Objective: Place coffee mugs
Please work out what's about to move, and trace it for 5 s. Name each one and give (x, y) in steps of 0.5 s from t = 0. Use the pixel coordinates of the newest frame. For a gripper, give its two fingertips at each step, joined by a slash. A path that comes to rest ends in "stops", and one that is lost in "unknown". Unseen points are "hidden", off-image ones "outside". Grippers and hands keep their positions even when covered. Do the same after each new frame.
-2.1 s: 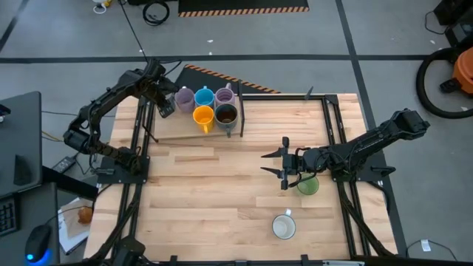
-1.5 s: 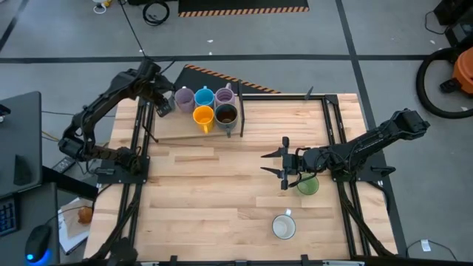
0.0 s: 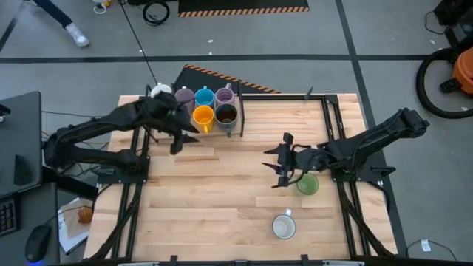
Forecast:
white mug with green interior: (307, 184) (307, 184) (307, 184) (307, 184) (307, 185) (305, 187) (302, 191) (297, 189) (288, 182) (287, 185) (291, 190)
robot's left gripper: (199, 132)/(199, 140) (206, 146)/(206, 154) (208, 151)/(208, 158) (208, 154)/(207, 161) (207, 157)/(207, 164) stops
robot's right gripper: (263, 163)/(264, 153) (273, 164)/(274, 155) (295, 173)/(296, 165) (301, 176)/(300, 167) (300, 181)/(296, 173) (299, 185)/(295, 179) (297, 184)/(297, 183) (295, 179)/(295, 178) (289, 168)/(289, 167) (289, 173)/(289, 173) (296, 179)/(296, 179)

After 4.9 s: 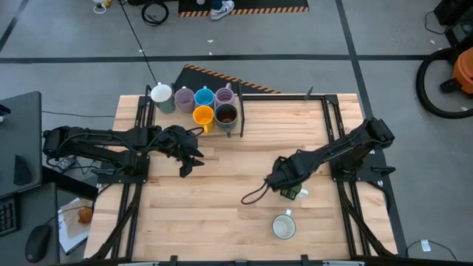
white mug with green interior: (291, 189) (292, 193) (293, 194) (293, 194) (293, 194) (293, 194) (293, 192) (291, 191) (276, 176) (262, 168) (243, 164)
robot's left gripper: (204, 157)/(204, 164) (205, 159)/(205, 166) (212, 158)/(212, 166) (221, 165)/(220, 173) (221, 162)/(221, 170) (221, 162)/(221, 170) (221, 162)/(220, 170) (219, 163)/(219, 171) (218, 160)/(217, 168) (214, 163)/(214, 171) (211, 167)/(212, 175)
robot's right gripper: (294, 178)/(294, 178) (297, 185)/(298, 184) (298, 186)/(300, 179) (309, 193)/(312, 186) (310, 208)/(313, 200) (306, 208)/(309, 202) (304, 202)/(306, 198) (304, 200)/(305, 198) (289, 183)/(290, 181) (275, 173)/(276, 170) (255, 166)/(256, 164)

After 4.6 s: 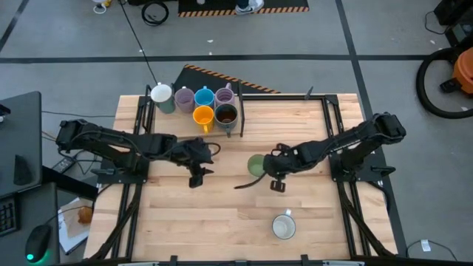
white mug with green interior: (259, 167) (239, 164) (223, 162) (218, 161) (219, 161) (219, 161) (219, 161) (218, 163) (217, 166) stops
robot's left gripper: (214, 164)/(214, 172) (210, 167)/(211, 175) (196, 162)/(198, 170) (194, 162)/(195, 170) (191, 162)/(193, 170) (194, 160)/(196, 168) (195, 161)/(198, 168) (194, 164)/(197, 171) (195, 164)/(198, 172) (204, 178)/(205, 186) (210, 195)/(211, 203)
robot's right gripper: (270, 171)/(270, 169) (251, 166)/(251, 164) (232, 165)/(232, 162) (231, 165)/(231, 162) (232, 168)/(232, 162) (246, 170)/(247, 162) (240, 158)/(243, 151) (234, 165)/(237, 158) (228, 178)/(230, 170) (237, 172)/(238, 164) (252, 157)/(254, 149)

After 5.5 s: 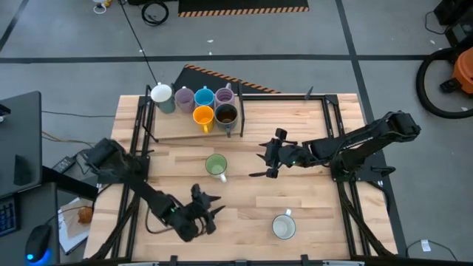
white mug with green interior: (217, 166) (217, 166) (217, 166) (217, 166) (217, 166) (215, 168) (212, 170) (207, 171) (211, 170) (222, 158) (221, 145)
robot's left gripper: (221, 198)/(225, 206) (226, 193)/(231, 200) (225, 186)/(231, 192) (223, 188)/(229, 193) (224, 180)/(230, 185) (227, 176)/(231, 179) (226, 181)/(227, 182) (220, 189)/(221, 190) (215, 183)/(216, 184) (235, 179)/(235, 181) (226, 162)/(226, 164)
robot's right gripper: (257, 153)/(260, 145) (258, 158)/(259, 150) (259, 164)/(260, 155) (259, 165)/(260, 156) (260, 165)/(261, 156) (260, 165)/(260, 156) (260, 166)/(260, 158) (260, 166)/(260, 158) (260, 166)/(260, 157) (266, 161)/(267, 152) (269, 163)/(269, 154)

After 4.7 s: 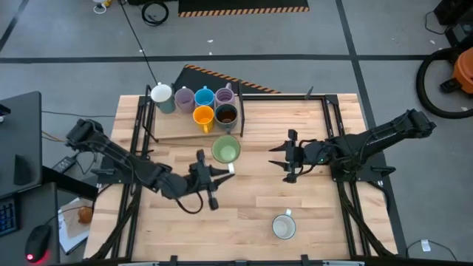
white mug with green interior: (226, 151) (217, 141) (215, 149) (202, 147) (191, 144) (182, 138) (178, 129) (179, 124) stops
robot's left gripper: (234, 172)/(234, 174) (224, 161)/(224, 162) (223, 170)/(223, 171) (209, 166)/(210, 167) (197, 165)/(198, 166) (188, 154)/(189, 155) (188, 140)/(188, 141) (188, 132)/(189, 132) stops

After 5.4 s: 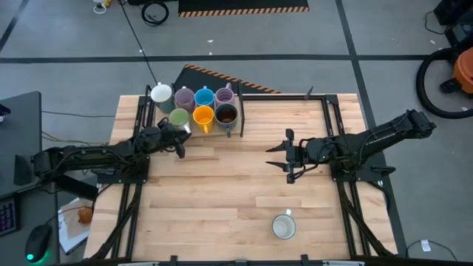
robot's left gripper: (190, 131)/(192, 133) (190, 131)/(193, 136) (190, 132)/(193, 137) (183, 133)/(186, 138) (169, 120)/(174, 123) (167, 115)/(173, 118) (168, 118)/(174, 119) (169, 120)/(174, 121) (169, 120)/(175, 121) (171, 119)/(173, 120) (174, 116)/(175, 116)

